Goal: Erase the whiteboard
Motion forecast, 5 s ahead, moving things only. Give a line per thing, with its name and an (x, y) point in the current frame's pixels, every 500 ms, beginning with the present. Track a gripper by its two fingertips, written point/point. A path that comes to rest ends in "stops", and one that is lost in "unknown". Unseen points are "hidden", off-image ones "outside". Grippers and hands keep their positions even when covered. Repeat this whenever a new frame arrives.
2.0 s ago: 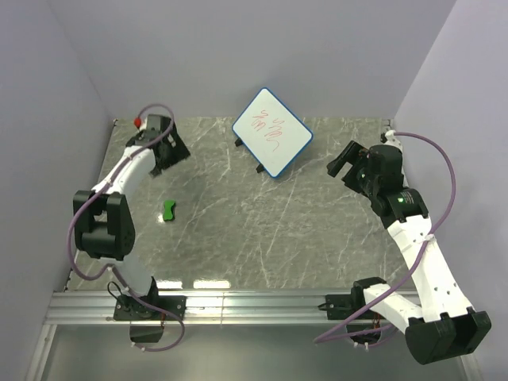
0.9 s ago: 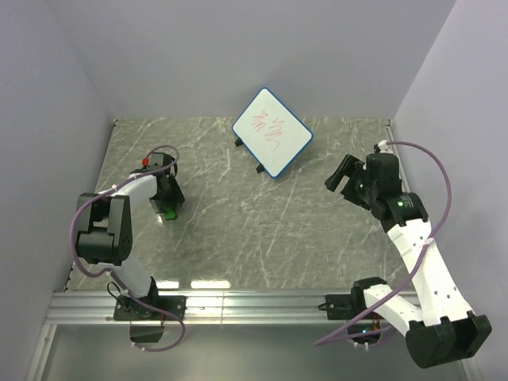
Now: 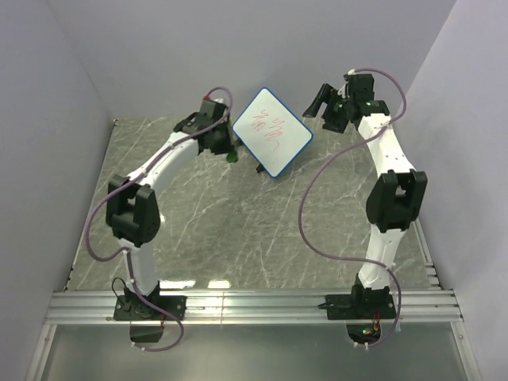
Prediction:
green eraser: (231, 154) (266, 163) (275, 152) (272, 151) (261, 157) (259, 150) (273, 143) (247, 149) (265, 149) (273, 151) (280, 152)
blue-framed whiteboard: (272, 133) (272, 133) (271, 132) (268, 133) (268, 135) (271, 136) (269, 140) (268, 149) (269, 151) stops
robot's left gripper: (230, 151)/(236, 150) (266, 160)/(271, 159) (274, 150)/(279, 149) (272, 149)/(277, 148) (260, 157)/(265, 156) (259, 151)/(263, 149) (275, 143)/(280, 141) (246, 151)/(251, 150) (264, 151)/(269, 149) (270, 153)/(274, 151) (273, 153)/(278, 152)
robot's right gripper: (305, 115)/(324, 126) (297, 120)/(310, 130) (294, 135)/(297, 137) (287, 139)/(288, 140) (285, 145)/(285, 146) (283, 156)/(283, 156) (280, 162)/(281, 163) (278, 174)/(278, 175) (276, 179)/(276, 179) (274, 185)/(274, 185) (271, 188)/(271, 189)

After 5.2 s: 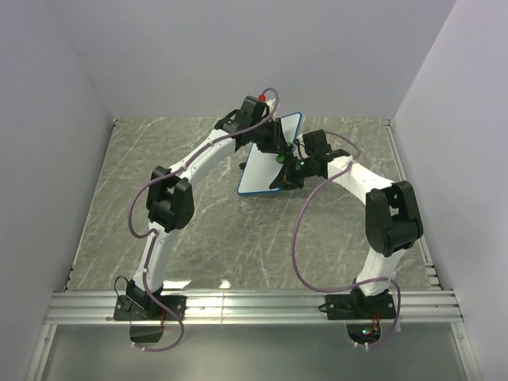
green eraser: (283, 153) (274, 151) (251, 153) (256, 156) (261, 152) (260, 149) (279, 141) (248, 152) (220, 151) (201, 154) (201, 161)
blue-framed whiteboard: (270, 155) (267, 161) (261, 175) (260, 170) (260, 166) (259, 166) (259, 167) (259, 169) (279, 142) (291, 127) (282, 137)
wire easel stand: (268, 156) (268, 157) (268, 161) (268, 161) (267, 160) (267, 160) (267, 160) (267, 161) (267, 162) (265, 164) (262, 168)
robot's left gripper: (285, 153)/(290, 152) (273, 148)/(278, 147) (252, 153)/(256, 151) (267, 158)/(272, 157) (262, 152)/(267, 150) (253, 152)/(257, 150) (280, 141)/(283, 139) (248, 152)/(252, 149) (215, 138)/(220, 136) (201, 155)/(206, 152) (200, 161)/(205, 158)
robot's right gripper: (271, 188)/(271, 188) (269, 191)/(269, 191) (267, 208)/(268, 209) (264, 198)/(264, 198) (263, 198)/(263, 198) (263, 198)/(263, 199) (263, 199)/(263, 199) (264, 200)/(265, 200) (278, 157)/(278, 158) (280, 158)/(280, 159) (268, 164)/(269, 165)

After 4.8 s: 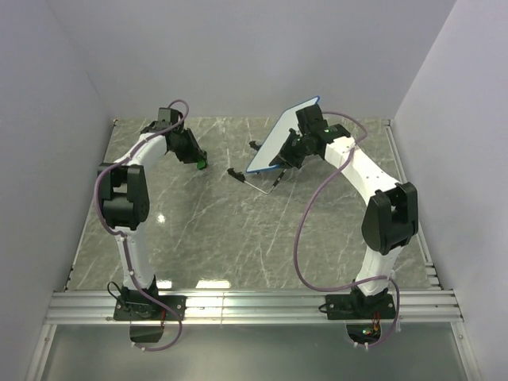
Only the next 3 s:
green eraser: (202, 160) (201, 161) (201, 161) (201, 162) (193, 175) stops
blue-framed whiteboard: (283, 137) (279, 138) (269, 154) stops
robot's left gripper: (201, 160)/(205, 157) (200, 161)/(205, 158) (200, 161)/(205, 159) (200, 162)/(204, 159) (185, 174)/(194, 170) (172, 182)/(196, 174) (162, 168)/(190, 155)
robot's right gripper: (271, 164)/(272, 165) (266, 161)/(266, 161) (255, 177)/(256, 178) (248, 169)/(265, 185) (268, 147)/(291, 161) (302, 163)/(327, 171) (316, 180)/(340, 183)

